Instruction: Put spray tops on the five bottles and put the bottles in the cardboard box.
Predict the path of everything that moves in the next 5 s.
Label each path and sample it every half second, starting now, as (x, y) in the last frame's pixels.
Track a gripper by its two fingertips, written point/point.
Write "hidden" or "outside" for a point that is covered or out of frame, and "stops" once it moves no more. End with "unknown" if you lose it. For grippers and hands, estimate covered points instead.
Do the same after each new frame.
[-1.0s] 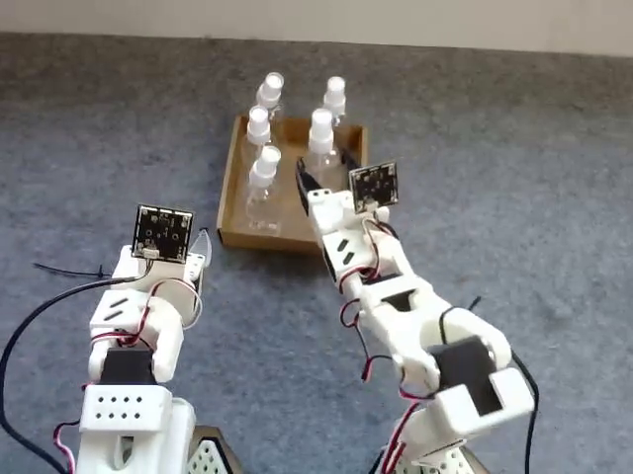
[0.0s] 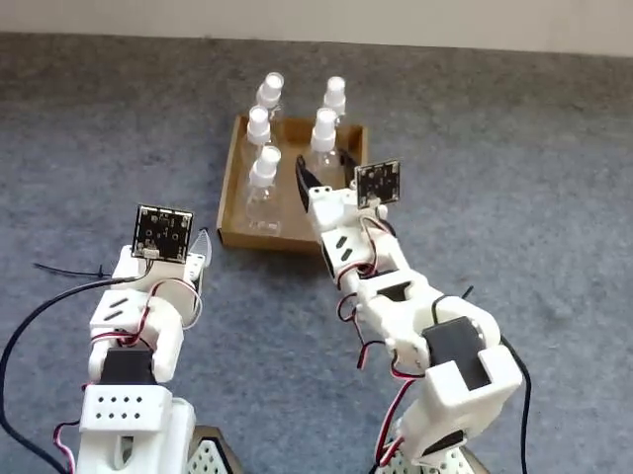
left gripper: (158, 247)/(172, 248) (158, 247)/(172, 248) (158, 247)/(172, 248) (158, 247)/(172, 248) (158, 247)/(172, 248) (160, 249)/(174, 250) (138, 251)/(152, 251) (128, 265)/(142, 265) (131, 282)/(144, 282) (134, 296)/(148, 296) (136, 306)/(150, 306)
right gripper: (300, 156)/(342, 150) (303, 158)/(352, 152) (307, 161)/(363, 153) (311, 163)/(373, 155) (306, 155)/(370, 144) (317, 151)/(388, 136) (336, 230)/(368, 222) (357, 275)/(370, 271) (373, 293)/(386, 290) (386, 316)/(398, 314) (396, 335)/(408, 333)

